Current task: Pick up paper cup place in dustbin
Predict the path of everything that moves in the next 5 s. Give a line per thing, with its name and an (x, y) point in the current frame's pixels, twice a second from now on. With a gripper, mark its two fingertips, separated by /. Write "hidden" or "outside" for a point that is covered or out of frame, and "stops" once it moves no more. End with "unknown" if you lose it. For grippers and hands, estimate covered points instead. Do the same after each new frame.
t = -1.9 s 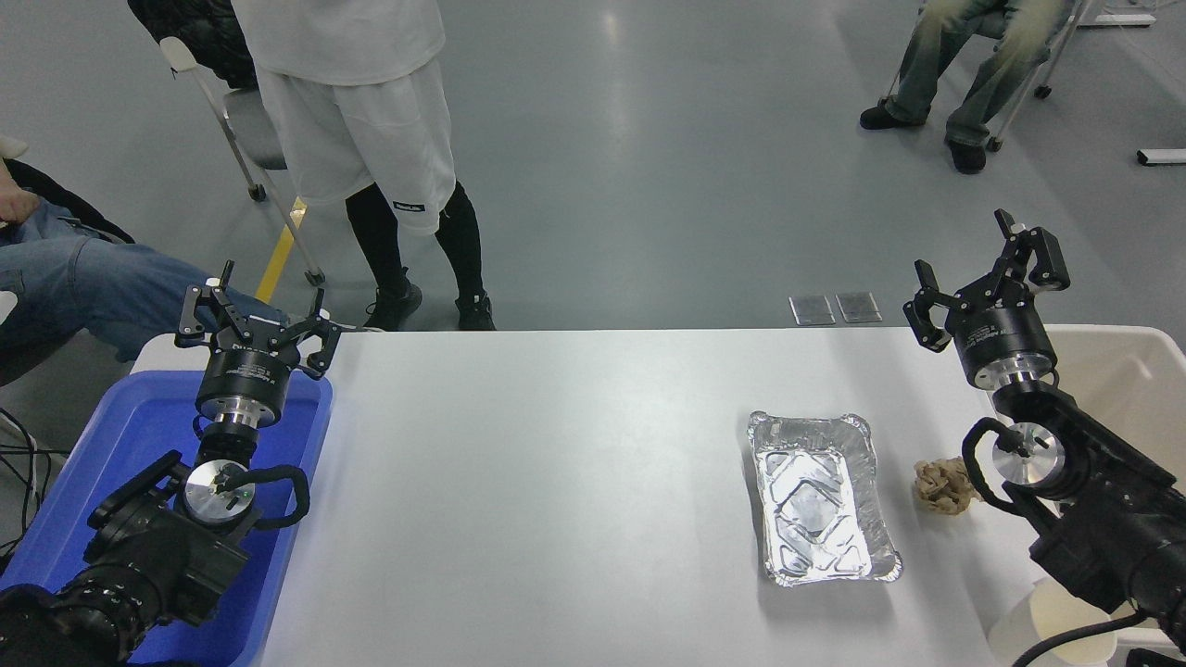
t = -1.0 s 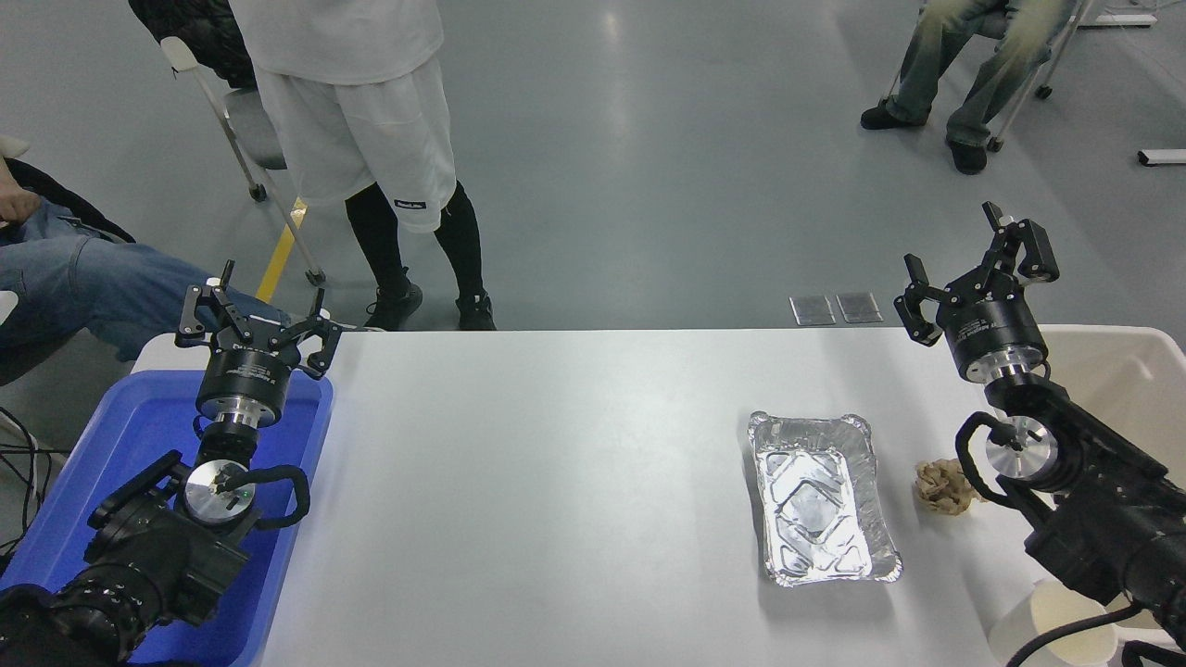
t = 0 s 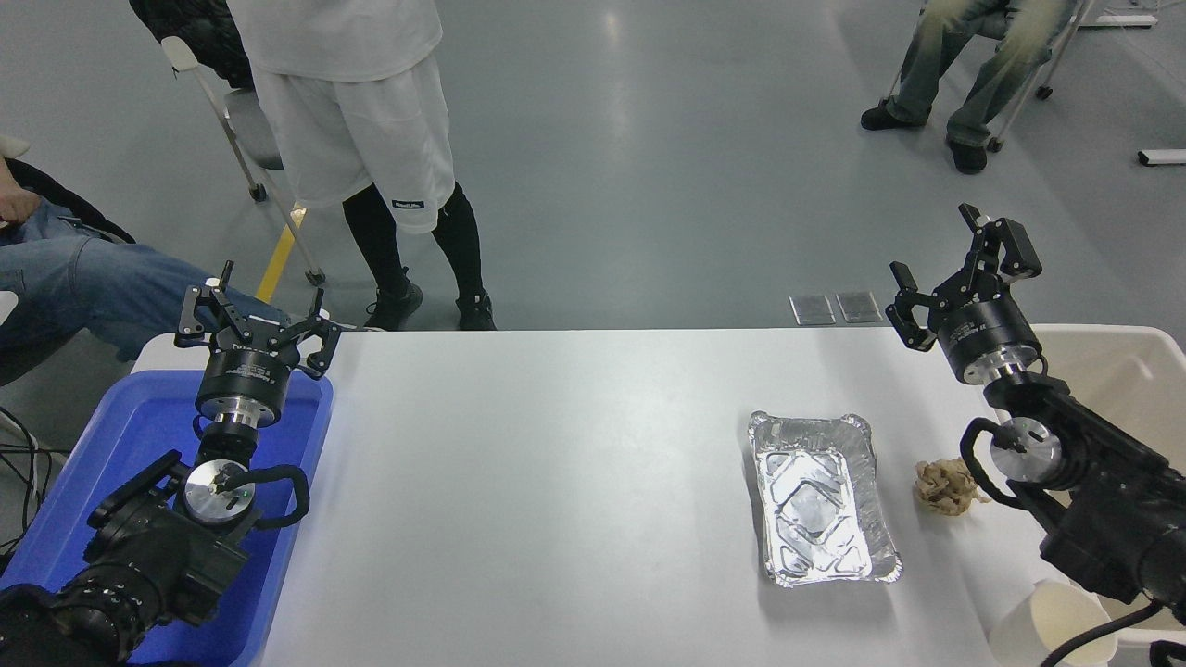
robot's right gripper: (960, 210)/(896, 263) (934, 205)/(896, 268) (942, 200)/(933, 270) (933, 155)/(959, 219) (914, 221)/(993, 246) (965, 320)/(1064, 307) (1042, 360)/(1153, 347) (1077, 405)/outside (1094, 475)/outside (1104, 518)/outside (1109, 564)/outside

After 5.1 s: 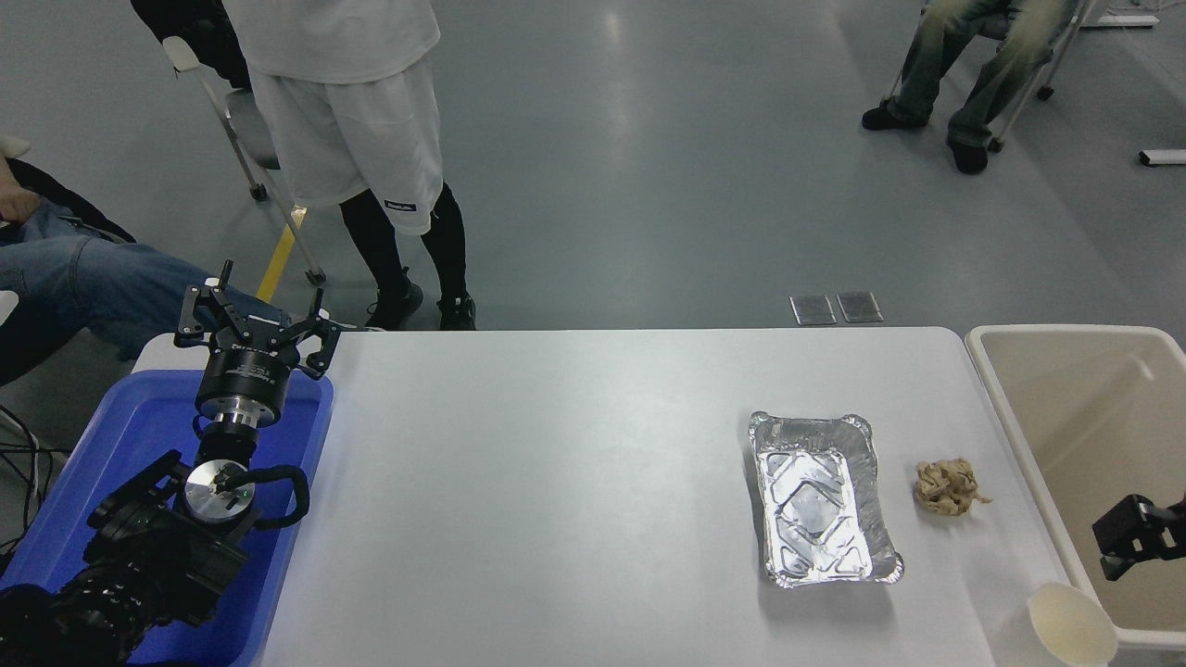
white paper cup: (1054, 626) (1054, 626) (1054, 626) (1054, 626) (1054, 626) (1054, 628) (1042, 547) (1039, 398) (1031, 264) (1043, 155) (1100, 120)
robot's right gripper: (1115, 577)/outside (1091, 610)/outside (1075, 652)/outside (1060, 624)/(1156, 654) (1112, 659)/(1112, 659) (1098, 663)/(1098, 663) (1083, 572)/(1083, 572) (1076, 430)/(1076, 430) (1072, 269)/(1072, 269) (1093, 148)/(1093, 148) (1140, 114)/(1140, 114)

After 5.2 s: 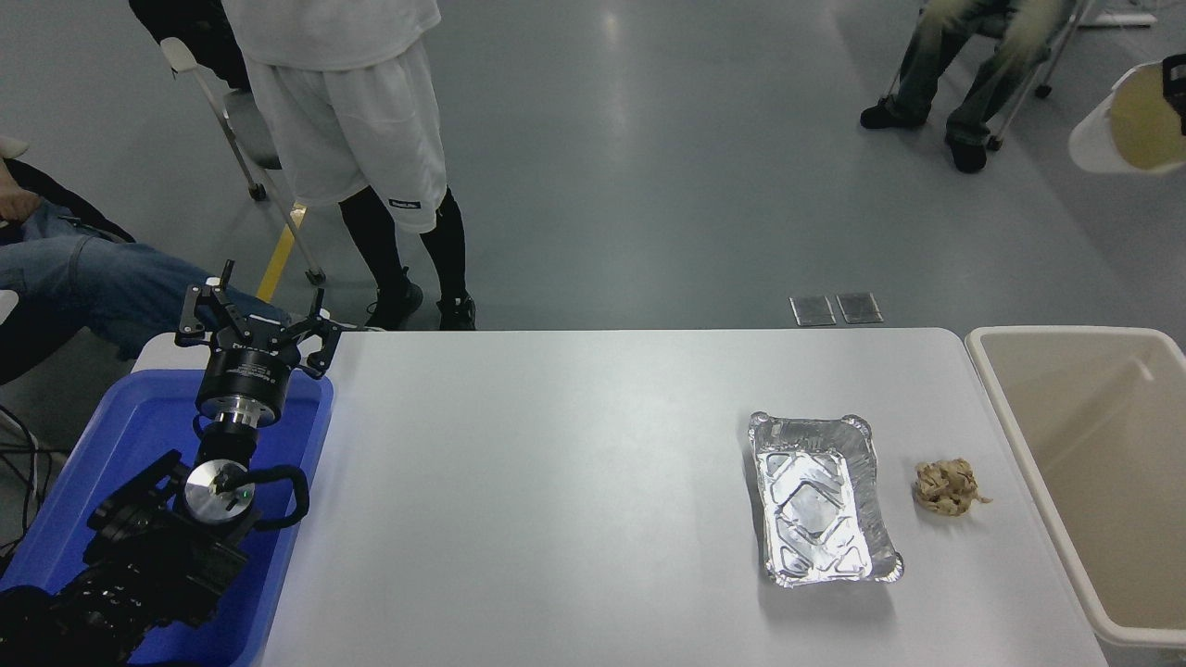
white paper cup: (1134, 122) hidden hidden (1177, 462) (1145, 453) (1140, 448) (1104, 480) hidden hidden hidden hidden
robot's right gripper: outside outside outside outside (1179, 481)/(1179, 481) (1167, 472)/(1167, 472) (1146, 453)/outside (1150, 440)/outside (1128, 410)/(1184, 474) (1064, 406)/(1141, 451) (996, 418)/(1084, 445)

